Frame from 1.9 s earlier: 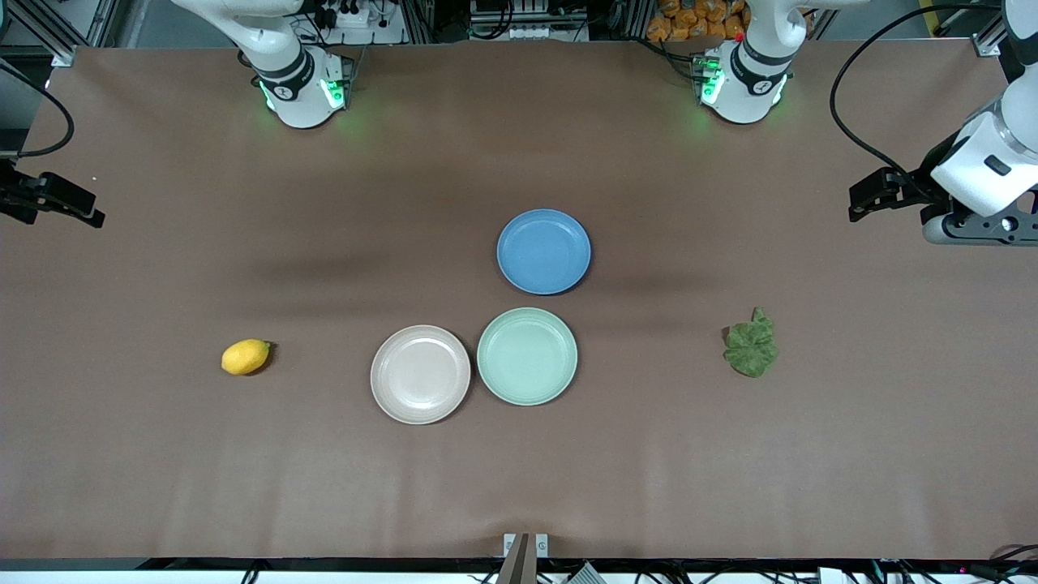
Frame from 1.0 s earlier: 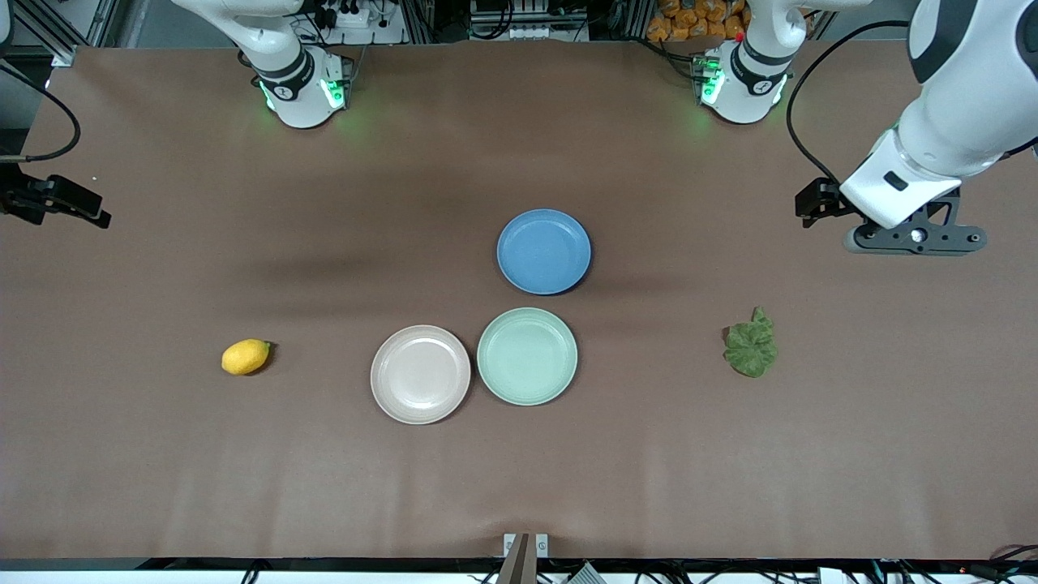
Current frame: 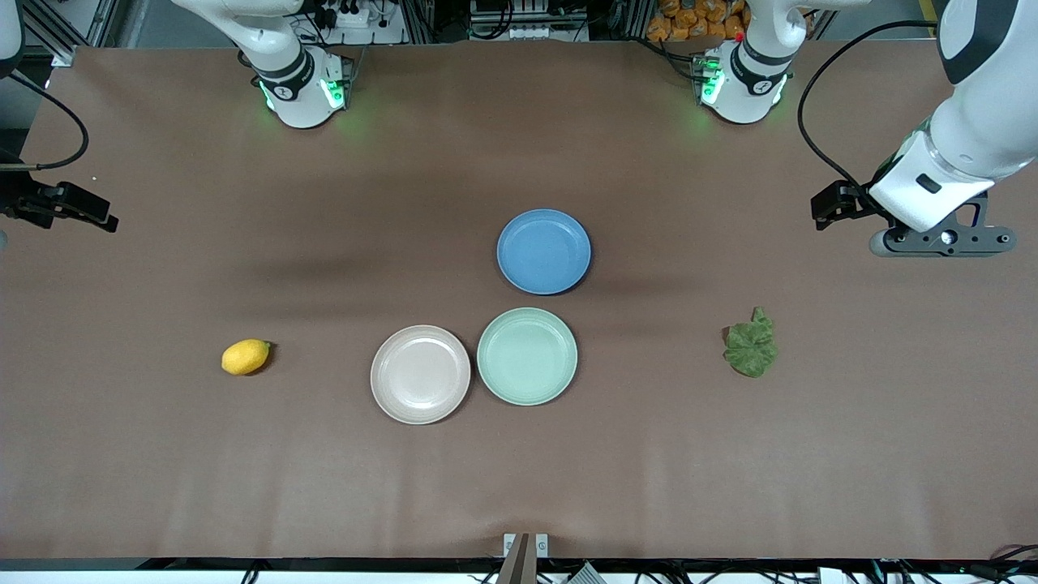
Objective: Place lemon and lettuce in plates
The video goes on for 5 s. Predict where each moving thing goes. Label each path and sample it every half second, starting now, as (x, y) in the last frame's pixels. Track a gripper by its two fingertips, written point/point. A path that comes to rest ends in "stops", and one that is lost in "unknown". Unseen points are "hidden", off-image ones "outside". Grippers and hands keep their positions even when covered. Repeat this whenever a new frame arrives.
robot's left gripper: (820, 225)/(886, 225) (827, 227)/(893, 227) (815, 237)/(878, 238) (800, 254)/(860, 255) (775, 286)/(830, 287) (757, 311)/(808, 312) (751, 319)/(798, 320) (735, 337)/(779, 337) (725, 339)/(767, 340) (721, 341)/(761, 344) (738, 345)/(751, 348)
robot's right gripper: (54, 222)/(113, 226) (54, 224)/(113, 228) (63, 234)/(119, 238) (91, 254)/(143, 258) (130, 288)/(177, 292) (168, 316)/(209, 322) (182, 335)/(223, 340) (185, 338)/(225, 343) (191, 343)/(230, 349) (204, 348)/(243, 354) (216, 350)/(253, 357)

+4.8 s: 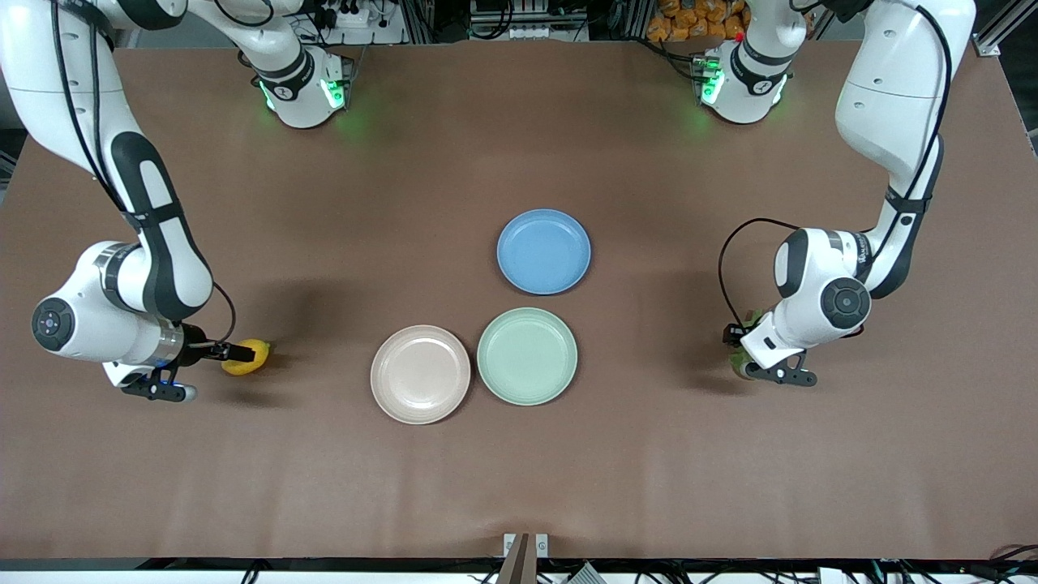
yellow lemon: (245, 357) (244, 357) (242, 357) (250, 358) (273, 361) (325, 365) (372, 373) (396, 377) stops
green lettuce leaf: (751, 346) (745, 350) (740, 354) (718, 355) (662, 348) (604, 345) (560, 356) (539, 360) (530, 365) stops
robot's left gripper: (733, 344)/(756, 348) (742, 347)/(746, 348) (740, 352)/(745, 353) (711, 360)/(716, 360) (650, 349)/(655, 349) (588, 340)/(593, 340) (545, 356)/(549, 356) (526, 361)/(530, 360) (516, 359)/(530, 357) (509, 359)/(544, 354) (524, 350)/(560, 344)
robot's right gripper: (212, 350)/(250, 356) (220, 350)/(256, 356) (227, 351)/(257, 356) (235, 351)/(264, 359) (256, 354)/(285, 365) (309, 354)/(337, 372) (362, 361)/(383, 386) (391, 363)/(409, 390) (387, 360)/(410, 392) (354, 361)/(387, 384) (313, 365)/(352, 379)

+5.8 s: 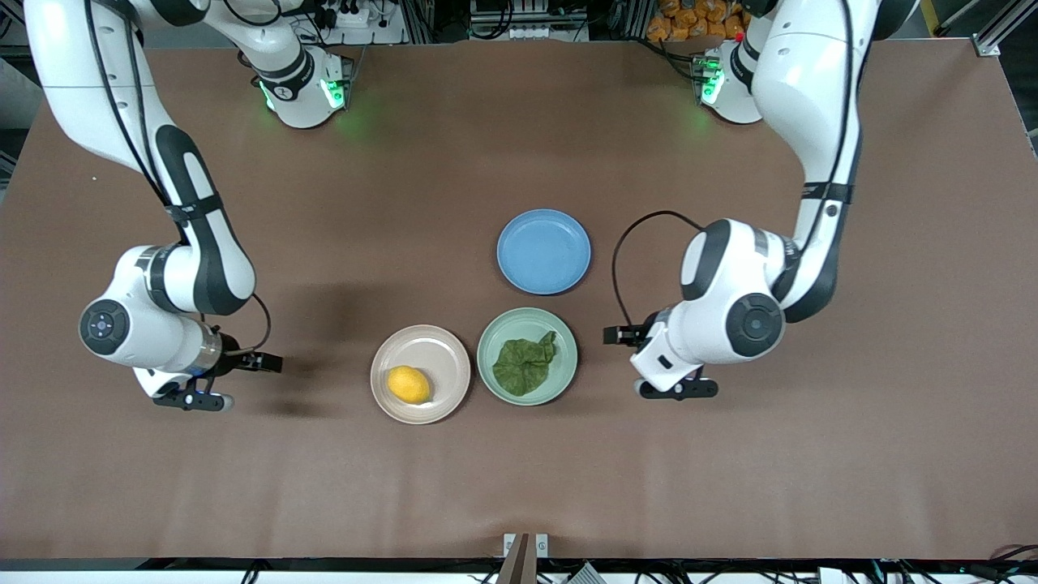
robot's left gripper: (609, 338)/(654, 337) (636, 324)/(684, 325) (690, 328)/(738, 331) (715, 328)/(765, 329) (730, 326)/(780, 328) (734, 319)/(783, 321) (754, 315)/(803, 316) (776, 306)/(826, 307) (786, 307)/(836, 307) stops
robot's right gripper: (237, 363)/(279, 367) (238, 344)/(280, 346) (238, 319)/(280, 320) (223, 303)/(267, 304) (197, 295)/(244, 296) (152, 261)/(203, 264) (81, 242)/(141, 246) (56, 247)/(120, 252) stops

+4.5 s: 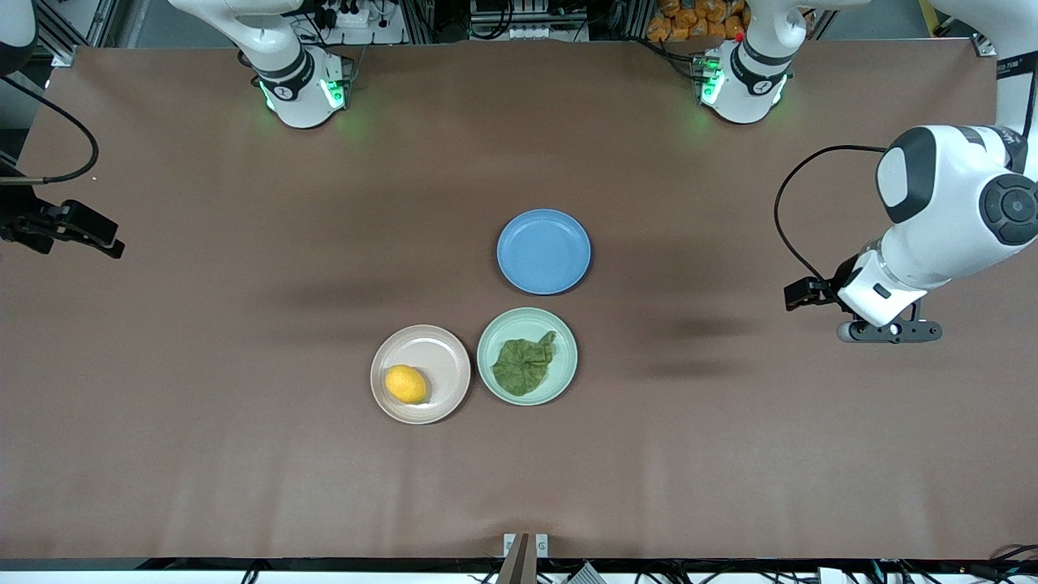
robot's left gripper: (789, 307)/(840, 307) (789, 306)/(839, 306) (793, 307)/(844, 307) (819, 284)/(874, 285) (852, 243)/(912, 244) (861, 213)/(925, 215) (857, 224)/(919, 225) (853, 250)/(913, 249) (859, 253)/(924, 253) (871, 254)/(939, 253) (872, 253)/(941, 253)
robot's right gripper: (53, 247)/(118, 251) (50, 243)/(116, 247) (49, 237)/(116, 241) (46, 232)/(113, 237) (46, 233)/(113, 237) (47, 235)/(114, 239) (52, 237)/(120, 235) (61, 235)/(127, 232) (59, 228)/(124, 225) (48, 214)/(115, 212) (31, 205)/(101, 203)

